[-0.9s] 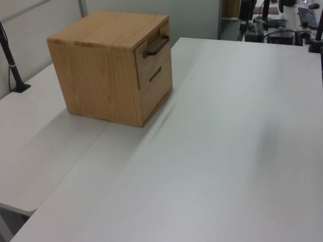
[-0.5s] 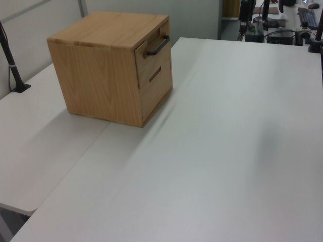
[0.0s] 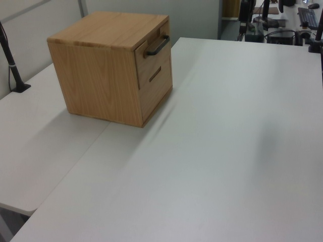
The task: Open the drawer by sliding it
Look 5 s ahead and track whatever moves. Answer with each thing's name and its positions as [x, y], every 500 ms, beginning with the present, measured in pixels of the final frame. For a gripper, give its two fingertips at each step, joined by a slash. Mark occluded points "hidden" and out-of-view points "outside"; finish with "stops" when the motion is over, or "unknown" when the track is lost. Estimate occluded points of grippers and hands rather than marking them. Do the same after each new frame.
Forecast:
wooden drawer with black handle: [128, 54] [128, 54] [128, 54] [128, 54] [128, 54] [128, 54] [128, 54] [134, 55] [161, 58] [176, 60] [184, 60]
gripper: [248, 22]/[243, 33] [247, 25]/[242, 34] [226, 24]/[209, 26] [197, 36]/[176, 26] [170, 43]/[160, 36] [164, 48]/[155, 41] [162, 48]/[158, 45] [167, 48]/[164, 46] [196, 51]/[192, 50] [220, 55]/[216, 54] [228, 53]/[213, 52]

